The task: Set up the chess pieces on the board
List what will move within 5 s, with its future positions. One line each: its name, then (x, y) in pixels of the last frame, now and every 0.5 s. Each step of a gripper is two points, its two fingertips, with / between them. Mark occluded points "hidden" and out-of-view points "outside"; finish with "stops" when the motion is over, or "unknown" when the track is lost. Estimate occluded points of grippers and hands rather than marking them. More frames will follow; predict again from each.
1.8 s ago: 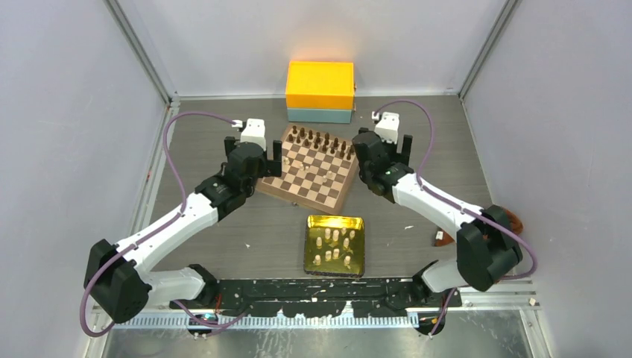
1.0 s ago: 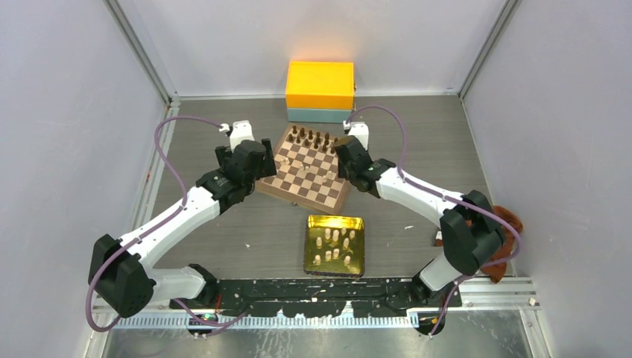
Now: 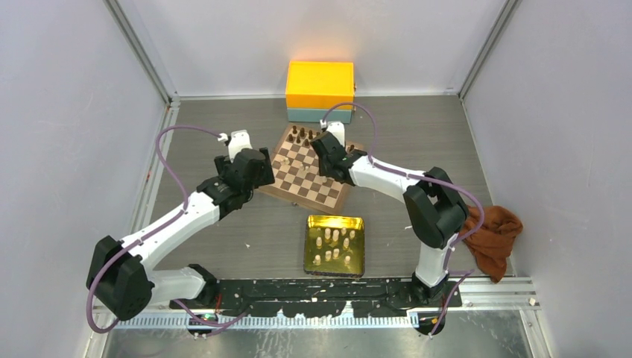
robot's right gripper: (326, 168)/(336, 167) (328, 169)/(335, 169) (328, 170)/(334, 169) (330, 170)/(332, 170) (336, 172)/(338, 172) (338, 181)/(340, 181) (334, 185)/(336, 185) (333, 187)/(335, 187) (331, 188)/(337, 188) (327, 182)/(335, 181) (321, 177)/(328, 176)

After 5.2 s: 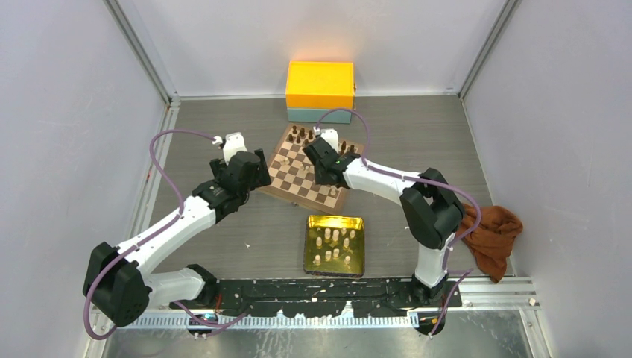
robot's right gripper: (323, 177)/(330, 176) (325, 176)/(329, 176) (325, 176)/(328, 176) (324, 181)/(327, 181) (323, 185)/(326, 185) (324, 187)/(326, 186) (324, 187)/(327, 187) (323, 188)/(330, 187) (318, 180)/(326, 178) (306, 176)/(319, 170) (305, 172)/(316, 167)

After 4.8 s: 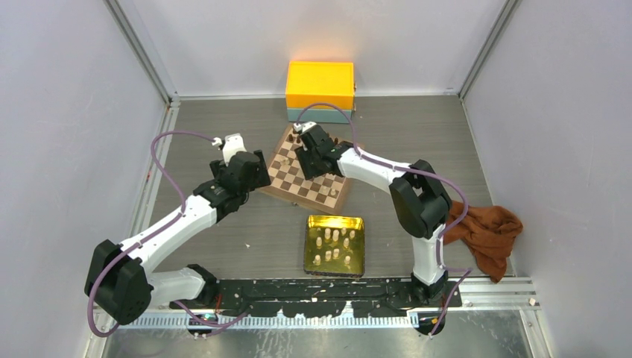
robot's right gripper: (306, 174)/(318, 168) (304, 173)/(313, 168) (305, 169)/(310, 167) (306, 169)/(309, 168) (311, 173)/(314, 171) (314, 180)/(317, 179) (315, 185)/(318, 183) (314, 186)/(317, 184) (313, 187)/(320, 183) (306, 173)/(313, 169) (297, 168)/(304, 165)

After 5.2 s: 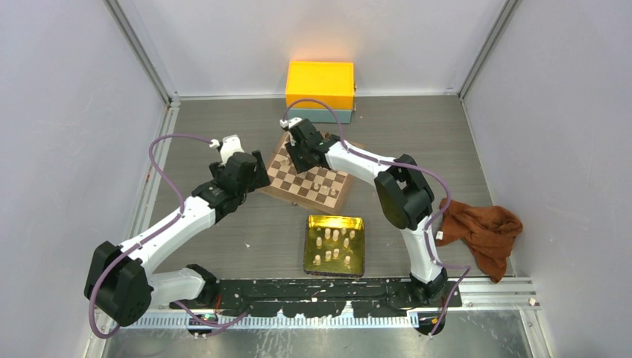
robot's right gripper: (297, 168)/(303, 165) (298, 166)/(302, 164) (299, 167)/(302, 165) (306, 172)/(309, 171) (305, 179)/(308, 178) (305, 182)/(308, 180) (305, 181)/(307, 179) (304, 181)/(308, 179) (303, 182)/(308, 179) (293, 167)/(299, 163) (286, 164)/(293, 159)

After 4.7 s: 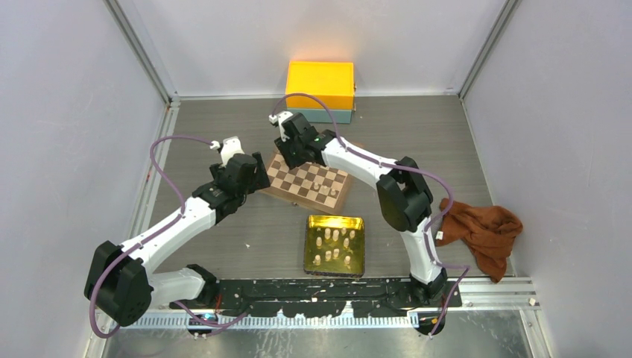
robot's right gripper: (288, 163)/(295, 158) (285, 163)/(293, 157) (286, 161)/(293, 155) (297, 162)/(305, 157) (321, 175)/(331, 170) (331, 197)/(343, 194) (338, 210)/(349, 208) (338, 216)/(347, 215) (336, 226)/(344, 224) (335, 235)/(344, 232) (334, 235)/(344, 231)

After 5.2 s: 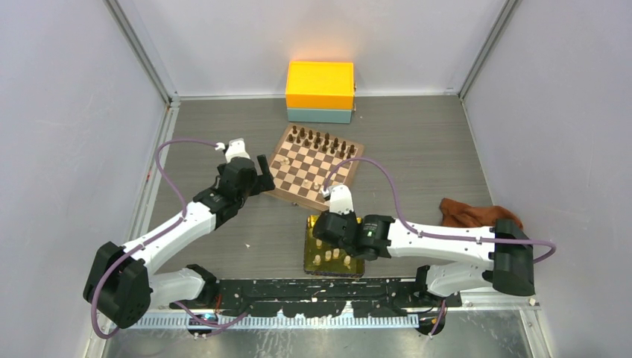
robot's right gripper: (334, 231)/(343, 228) (330, 229)/(340, 226) (325, 229)/(335, 224) (325, 229)/(334, 224) (323, 231)/(333, 226) (324, 231)/(332, 227) (325, 231)/(330, 228) (324, 229)/(328, 227) (324, 228)/(328, 225) (325, 222)/(329, 220) (318, 211)/(322, 208)

